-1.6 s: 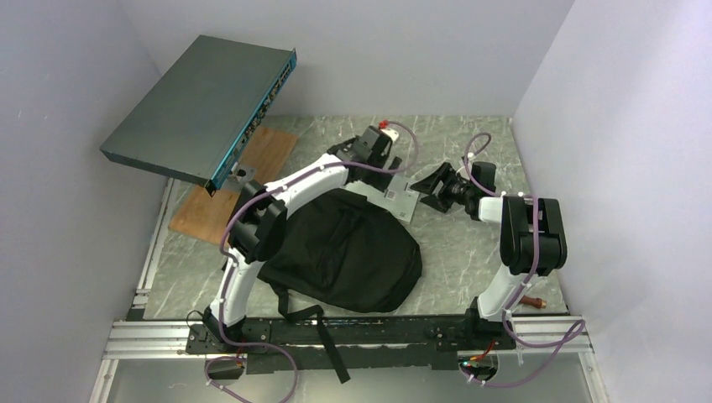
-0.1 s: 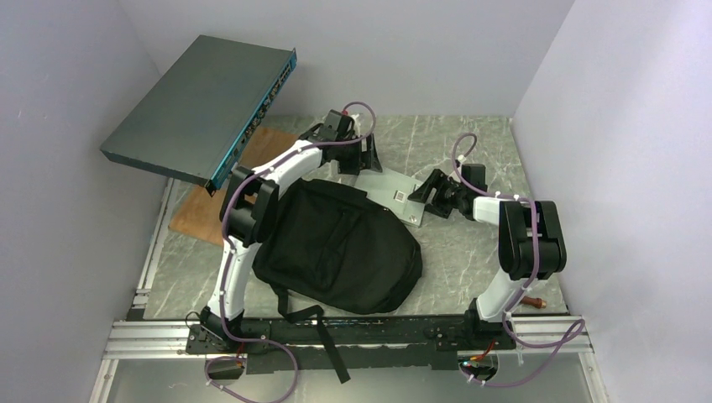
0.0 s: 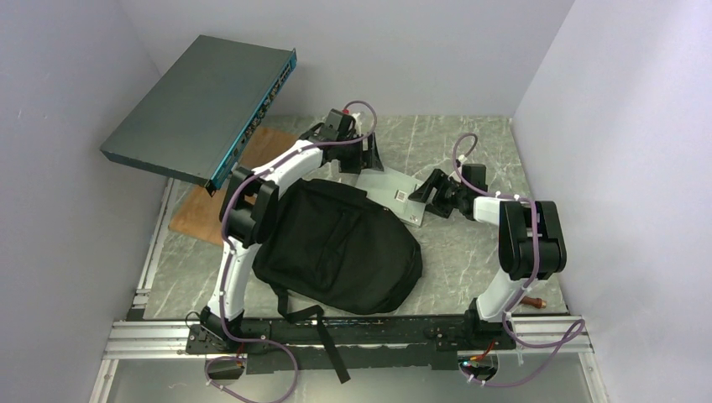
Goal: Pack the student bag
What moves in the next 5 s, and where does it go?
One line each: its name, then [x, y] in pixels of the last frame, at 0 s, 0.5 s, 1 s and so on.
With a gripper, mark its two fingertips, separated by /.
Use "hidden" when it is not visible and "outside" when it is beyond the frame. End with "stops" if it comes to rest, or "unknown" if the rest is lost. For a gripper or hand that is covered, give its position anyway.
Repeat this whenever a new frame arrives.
pale green book: [390, 196] [397, 198] [403, 200] [398, 233] [398, 236] [398, 234] [397, 231] [392, 232] [375, 238] [359, 243] [377, 238]
left gripper: [357, 175]/[383, 170] [363, 179]/[388, 174] [368, 182]/[393, 177] [375, 238]/[397, 238] [366, 256]/[389, 247] [366, 251]/[384, 242] [366, 246]/[380, 237] [361, 245]/[372, 236] [343, 242]/[349, 235] [324, 238]/[327, 234] [324, 243]/[331, 237]
right gripper: [408, 197]/[425, 209] [409, 195]/[427, 207] [409, 194]/[429, 205] [395, 197]/[416, 207] [394, 201]/[415, 210] [394, 202]/[415, 211] [394, 202]/[415, 211] [392, 206]/[413, 215] [382, 225]/[396, 228] [372, 245]/[378, 241] [391, 248]/[396, 246]

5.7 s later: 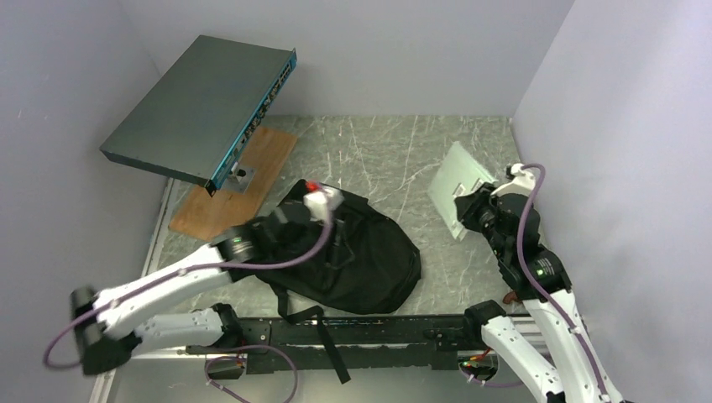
pale green book: [463, 189] [479, 199] [496, 208] [480, 216] [465, 223] [461, 224] [458, 224] [438, 220] [400, 247] [374, 239] [350, 240]
black backpack: [335, 247] [333, 247] [332, 247] [325, 238] stops
left gripper: [332, 268]/[354, 258] [367, 278]/[381, 269] [402, 287]/[409, 279] [374, 265]/[382, 261] [378, 267]/[387, 263] [389, 281]/[397, 275] [369, 266]/[377, 261] [330, 227]/[336, 222] [331, 224]/[338, 220] [340, 222]/[347, 218] [345, 221]/[351, 216]
right gripper: [455, 200]/[459, 217] [472, 209]/[475, 226] [489, 217]/[490, 236] [474, 222]/[477, 240] [462, 227]/[467, 243] [458, 227]/[463, 243] [454, 227]/[460, 242] [438, 223]/[446, 232] [408, 247]/[416, 250] [382, 236]/[390, 240] [366, 235]/[371, 245]

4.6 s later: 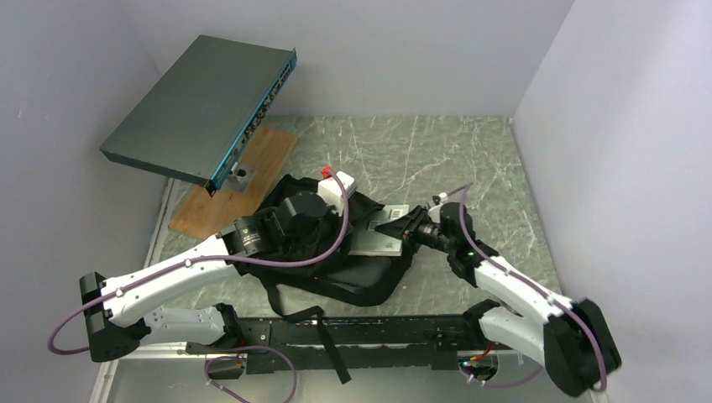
pale green book: [368, 232] [343, 243] [337, 247] hidden hidden hidden hidden hidden hidden hidden hidden
left gripper: [344, 222]/[350, 217] [345, 220]/[352, 216] [342, 222]/[348, 217] [342, 220]/[348, 216] [342, 221]/[348, 217] [342, 225]/[349, 220] [344, 233]/[350, 229] [345, 245]/[351, 241] [342, 254]/[349, 250] [339, 263]/[346, 258] [338, 267]/[345, 263]
right gripper: [375, 228]/[383, 233] [363, 238]/[367, 249] [354, 251]/[362, 265] [346, 232]/[351, 245] [354, 237]/[359, 250] [361, 238]/[366, 251] [379, 226]/[383, 240] [397, 206]/[401, 221] [372, 205]/[378, 217] [347, 204]/[354, 212] [333, 204]/[341, 211]

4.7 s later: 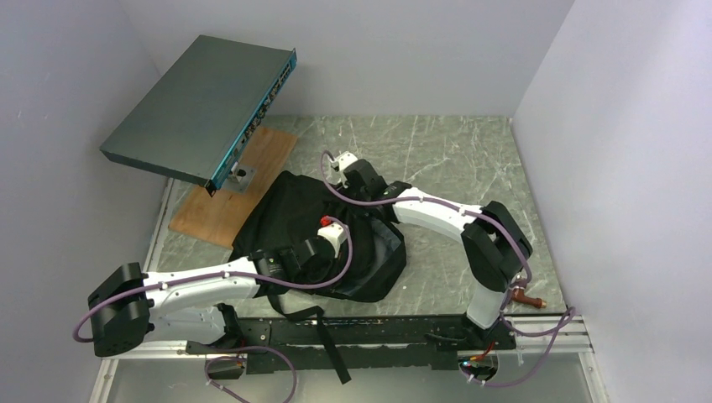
right gripper: [335, 204]/[343, 210] [332, 205]/[340, 211] [329, 206]/[337, 212] [328, 207]/[336, 213] [329, 208]/[337, 213] [338, 208]/[346, 213] [347, 207]/[354, 213] [349, 206]/[356, 213] [365, 207]/[377, 211] [378, 202]/[394, 208] [378, 200]/[390, 207]

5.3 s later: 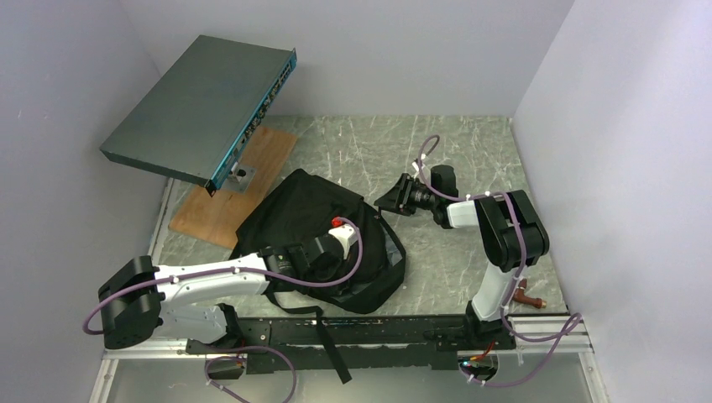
left gripper: [349, 266]/[356, 262] [351, 266]/[360, 258] [354, 264]/[369, 250] [358, 246]/[374, 234] [365, 215]/[377, 212] [363, 205]/[382, 204] [346, 285]/[376, 269] [358, 284]/[384, 263] [367, 278]/[389, 256] [372, 271]/[391, 252] [375, 273]/[393, 256]
right gripper: [375, 203]/[384, 209] [377, 204]/[384, 210] [383, 209]/[387, 213] [388, 226]/[391, 229] [394, 250]/[397, 254] [384, 267]/[388, 271] [380, 253]/[383, 258] [381, 246]/[384, 250] [380, 239]/[387, 246] [378, 233]/[391, 245] [386, 235]/[398, 248]

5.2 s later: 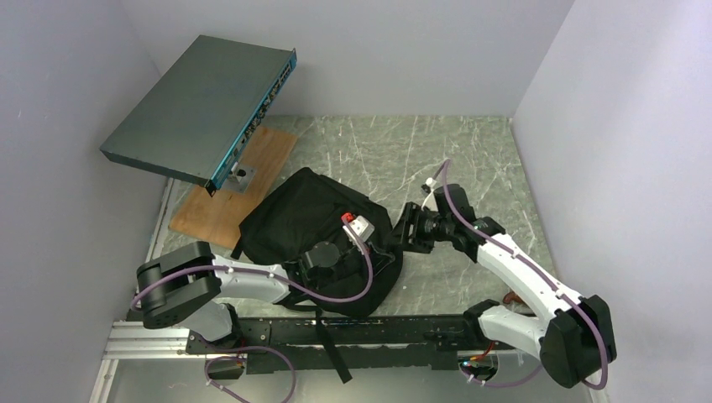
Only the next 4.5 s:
left gripper: [376, 274]/[394, 258] [378, 274]/[393, 260] [372, 274]/[385, 264] [370, 282]/[382, 273] [379, 295]/[390, 286] [385, 297]/[397, 289] [371, 299]/[388, 291] [356, 300]/[379, 293] [355, 284]/[378, 280] [358, 279]/[377, 282]
right gripper: [390, 236]/[402, 249] [390, 243]/[397, 251] [395, 234]/[400, 240] [401, 229]/[408, 238] [403, 243]/[413, 256] [397, 264]/[404, 274] [390, 263]/[395, 271] [382, 263]/[387, 268] stops

